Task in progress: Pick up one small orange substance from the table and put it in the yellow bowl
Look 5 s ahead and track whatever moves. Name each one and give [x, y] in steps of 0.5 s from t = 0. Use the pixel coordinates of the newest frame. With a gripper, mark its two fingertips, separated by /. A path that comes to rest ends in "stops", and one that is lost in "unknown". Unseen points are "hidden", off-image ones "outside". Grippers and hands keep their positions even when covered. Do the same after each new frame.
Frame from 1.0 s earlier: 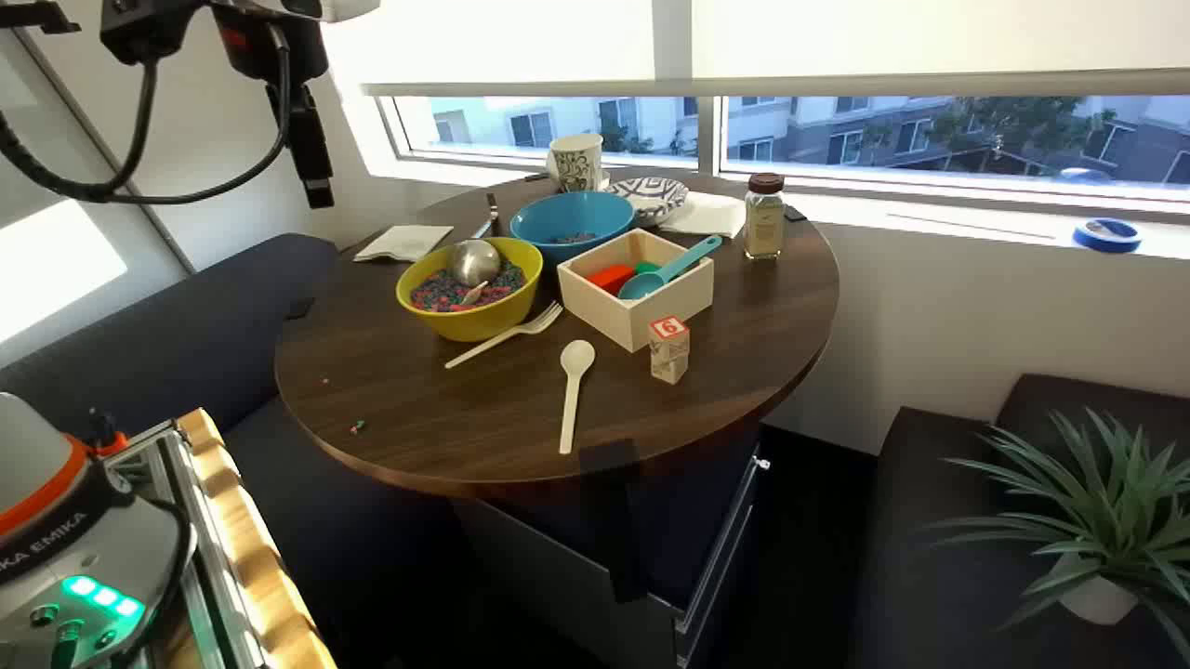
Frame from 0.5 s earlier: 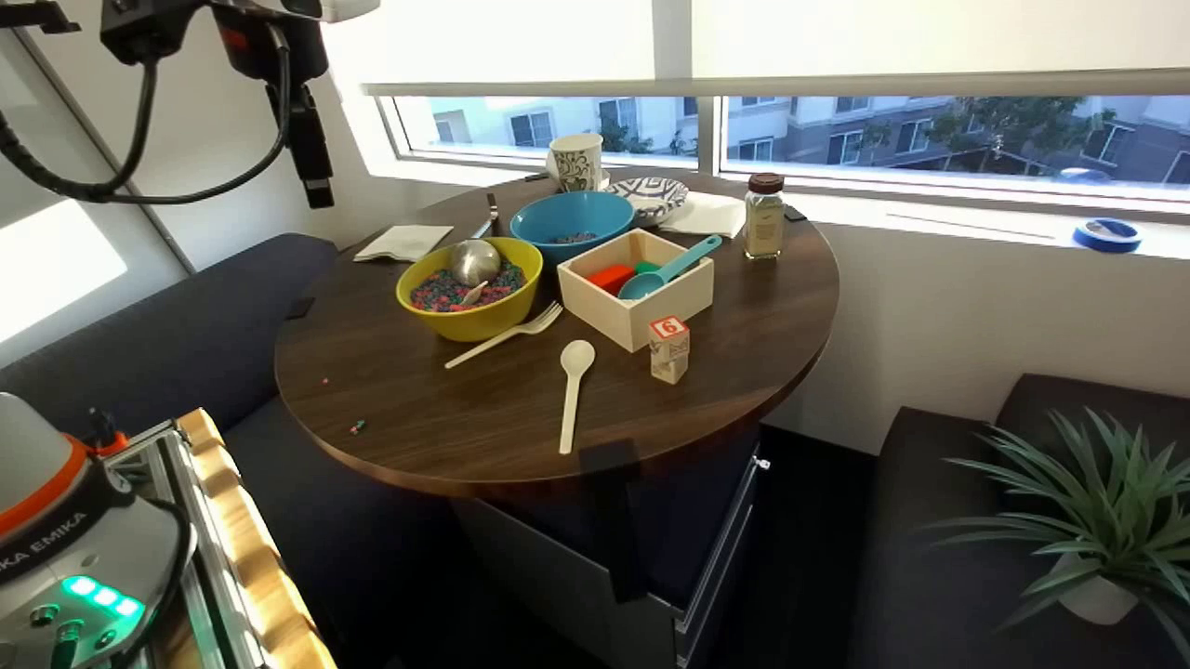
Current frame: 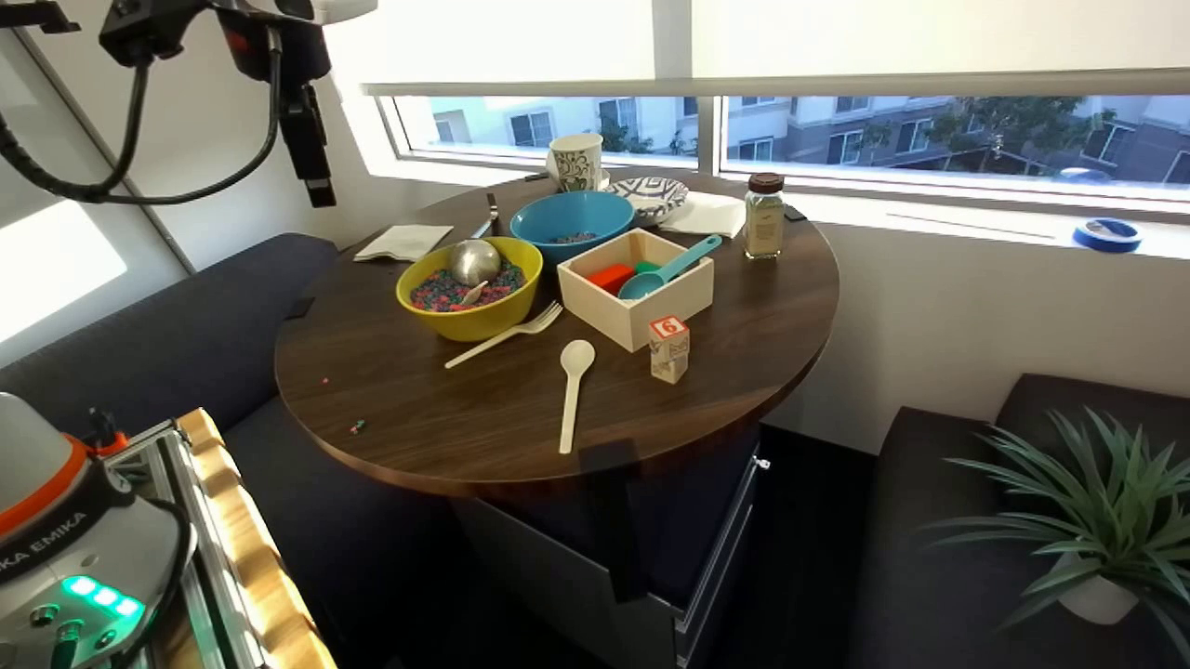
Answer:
small orange piece: hidden hidden hidden hidden hidden hidden hidden hidden hidden [435, 246] [437, 198]
gripper: [326, 206]/[317, 166] [353, 241]/[366, 201] [363, 258]/[389, 219] [375, 285]/[409, 248] [391, 289]/[424, 255] [413, 287]/[443, 257] [439, 291]/[456, 272] [449, 285]/[460, 273] [454, 279]/[456, 276] [437, 252]/[440, 249] [434, 193]/[437, 190]

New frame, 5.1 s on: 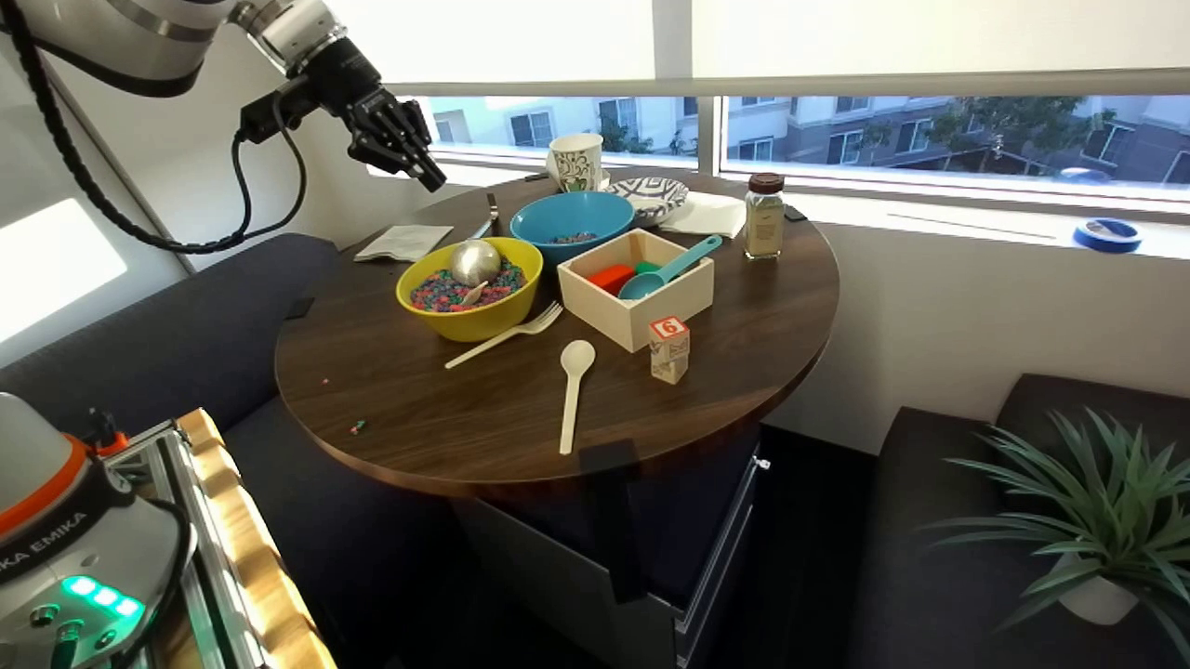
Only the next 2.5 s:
gripper: [439, 187]/[443, 184] [449, 203]/[454, 200] [436, 220]/[452, 211] [397, 222]/[434, 202] [357, 203]/[377, 186] [327, 152]/[320, 149]

